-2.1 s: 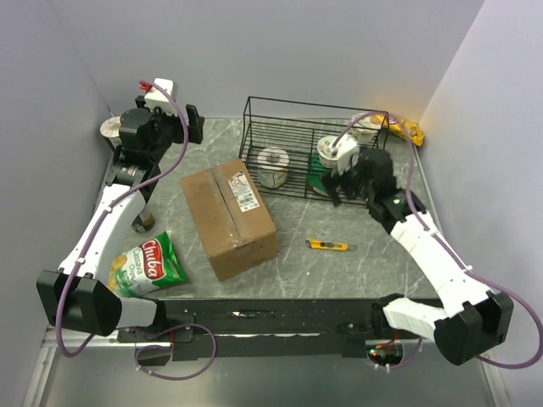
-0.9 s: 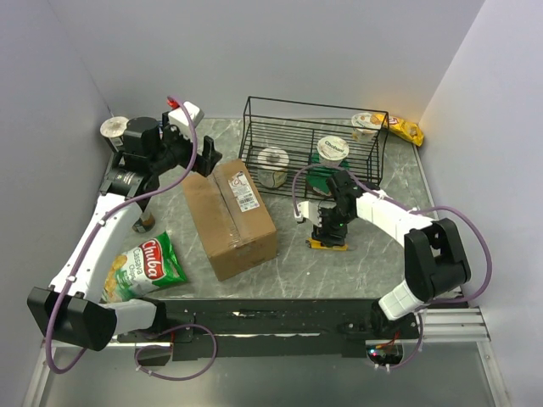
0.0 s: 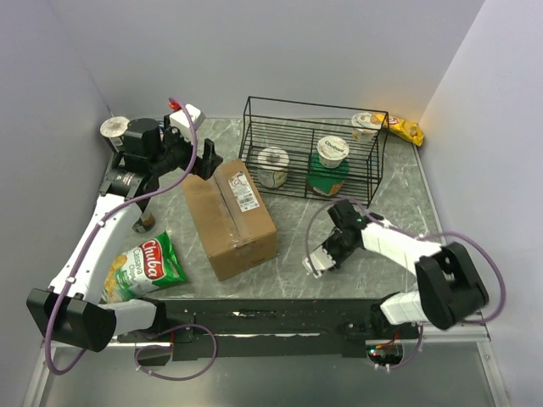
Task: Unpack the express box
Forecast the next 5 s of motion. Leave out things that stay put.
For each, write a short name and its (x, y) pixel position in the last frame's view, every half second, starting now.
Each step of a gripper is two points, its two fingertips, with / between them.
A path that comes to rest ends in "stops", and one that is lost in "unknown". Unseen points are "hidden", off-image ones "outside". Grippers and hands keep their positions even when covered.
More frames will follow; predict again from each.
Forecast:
yellow utility knife: (326, 249) (325, 250) (325, 250) (325, 250) (325, 250) (323, 249) (323, 249) (323, 248) (324, 247) (325, 246) (322, 225)
robot's left gripper: (198, 142)/(222, 158) (206, 145)/(229, 161) (208, 148)/(231, 166) (208, 166)/(230, 184) (211, 176)/(231, 193) (208, 177)/(228, 195) (205, 173)/(226, 193) (213, 161)/(234, 180) (216, 158)/(238, 174) (215, 154)/(237, 170) (224, 133)/(246, 152)
robot's right gripper: (332, 255)/(327, 248) (323, 242)/(320, 224) (316, 228)/(333, 221) (320, 254)/(340, 253) (312, 252)/(336, 255) (314, 246)/(330, 247) (303, 240)/(325, 228) (316, 238)/(324, 220) (323, 251)/(328, 234) (324, 250)/(326, 238) (328, 231)/(329, 226)

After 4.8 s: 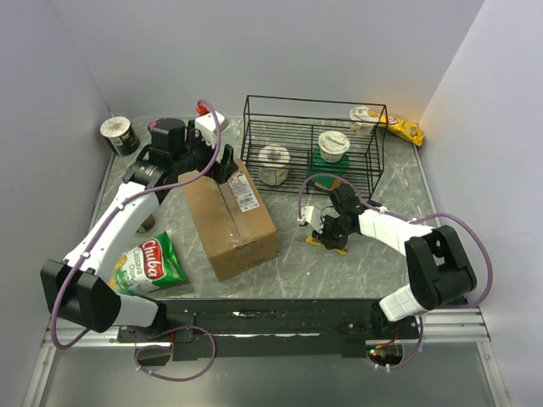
yellow utility knife: (327, 245) (316, 193) (307, 157) (306, 159) (306, 162) (295, 157) (271, 154) (274, 156) (273, 156) (274, 156) (285, 158)
robot's left gripper: (216, 150)/(238, 166) (247, 127)/(265, 150) (277, 149)/(288, 176) (281, 151)/(291, 172) (287, 160)/(291, 170) (280, 165)/(280, 165) (255, 164)/(255, 164) (260, 166)/(260, 166) (262, 166)/(262, 166) (262, 153)/(264, 169) (271, 152)/(273, 169)
robot's right gripper: (327, 246)/(328, 241) (319, 194)/(320, 189) (311, 158)/(312, 154) (303, 159)/(304, 155) (302, 164)/(303, 161) (300, 174)/(306, 149) (308, 158)/(316, 132) (298, 168)/(298, 152) (287, 163)/(288, 154) (292, 153)/(292, 152) (289, 161)/(289, 159)

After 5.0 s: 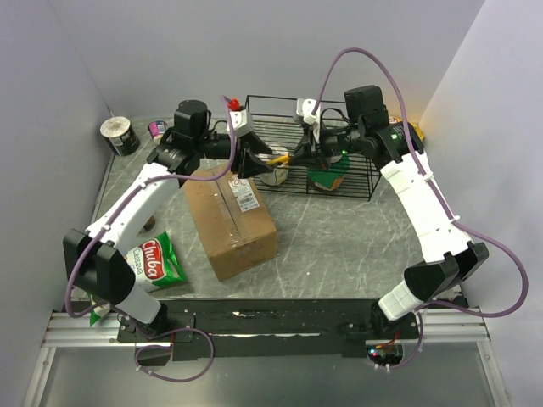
yellow utility knife: (286, 159) (284, 157) (283, 156) (285, 145) (287, 137) (286, 141) (285, 142) (284, 142) (284, 140) (289, 141) (308, 143)
robot's left gripper: (271, 152)/(273, 169) (271, 159)/(272, 168) (271, 164)/(271, 168) (273, 163)/(273, 163) (275, 155)/(275, 155) (275, 157)/(275, 157) (275, 157)/(275, 158) (276, 159)/(276, 159) (275, 158)/(275, 158) (275, 156)/(275, 158) (217, 144)/(221, 150)
robot's right gripper: (288, 161)/(289, 159) (290, 159)/(291, 157) (290, 157)/(290, 156) (304, 144)/(318, 125) (301, 156)/(306, 134) (284, 157)/(287, 136) (277, 156)/(279, 143) (272, 155)/(274, 146) (271, 152)/(273, 145) (272, 147)/(272, 145) (300, 142)/(303, 140)

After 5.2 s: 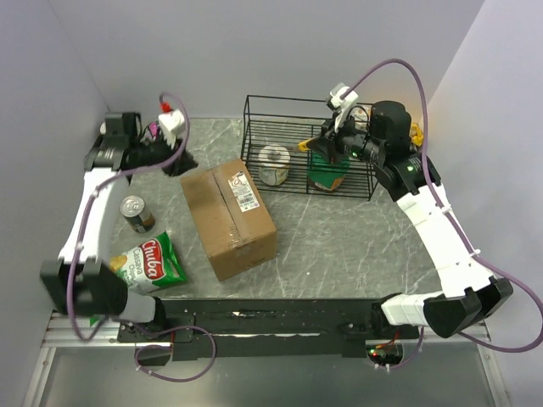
brown cardboard box: (229, 219) (237, 218) (257, 207) (269, 192) (268, 192) (269, 194) (271, 199) stops
yellow utility knife: (316, 144) (319, 136) (326, 120) (324, 124) (314, 114) (299, 110) (264, 128) (246, 144) (246, 151) (243, 154) (243, 154)
robot's left gripper: (193, 158)/(197, 163) (186, 229)/(186, 229) (244, 235)/(242, 241) (243, 200)/(241, 215) (212, 160)/(227, 169) (223, 180)/(234, 181) (226, 183)/(232, 186) (227, 184)/(231, 182) stops
robot's right gripper: (308, 143)/(310, 140) (310, 133)/(312, 131) (315, 116)/(317, 114) (318, 124)/(320, 122) (304, 106)/(306, 104) (298, 108)/(300, 106) (251, 127)/(252, 124) (236, 150)/(237, 147) (238, 154)/(240, 151) stops

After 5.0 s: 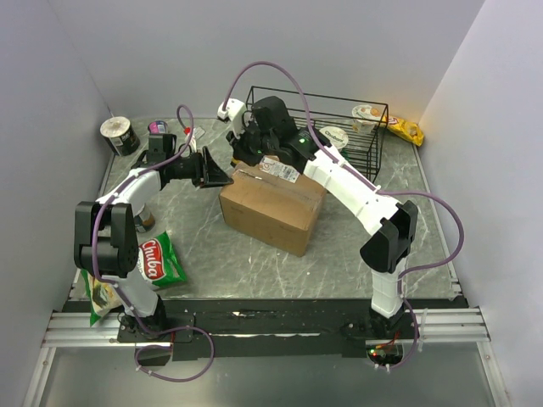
brown cardboard box: (273, 203) (273, 203) (273, 203) (274, 203) (277, 205) (281, 207) (283, 209) (286, 211) (289, 213) stops
yellow utility knife: (243, 154) (243, 156) (244, 157) (246, 157) (250, 157) (253, 158) (255, 158) (261, 161) (267, 164) (273, 168) (275, 168)
robot's left gripper: (228, 184)/(233, 181) (229, 183)/(233, 180) (229, 183)/(233, 180) (229, 183)/(233, 180) (230, 181)/(234, 178) (228, 171)/(234, 169) (244, 177)/(251, 176) (246, 177)/(252, 176) stops
robot's right gripper: (234, 155)/(236, 152) (236, 158)/(238, 155) (238, 159)/(240, 156) (240, 160)/(242, 157) (247, 160)/(249, 157) (250, 160)/(252, 157) (253, 160)/(255, 158) (257, 161)/(259, 159) (262, 165)/(264, 162) (269, 169)/(271, 166) (270, 170)/(272, 167)

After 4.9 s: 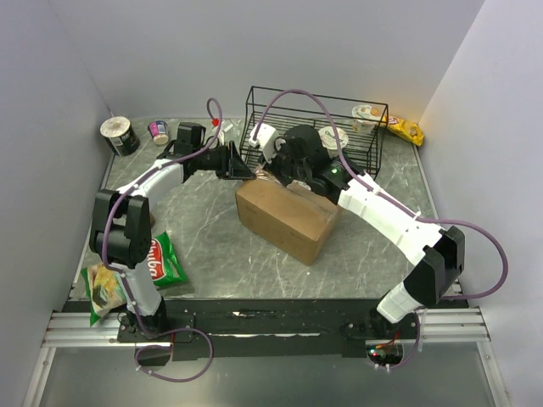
brown cardboard box: (289, 214) (293, 218) (293, 217) (286, 211) (284, 203) stops
yellow utility knife: (274, 168) (280, 169) (275, 167) (261, 167) (257, 167) (256, 166) (258, 166) (267, 165) (277, 167) (286, 168) (294, 170)
robot's left gripper: (250, 177)/(255, 176) (253, 179)/(257, 178) (252, 179)/(257, 178) (232, 188)/(241, 191) (226, 192)/(236, 198) (224, 184)/(233, 186) (238, 194)/(250, 192) (239, 198)/(251, 192) stops
robot's right gripper: (270, 170)/(272, 167) (275, 172)/(277, 169) (275, 170)/(277, 168) (262, 171)/(264, 168) (247, 173)/(249, 170) (252, 168)/(253, 165) (252, 168)/(253, 165) (262, 167)/(263, 164) (273, 169)/(274, 166) (282, 170)/(283, 167) (291, 171)/(292, 169)

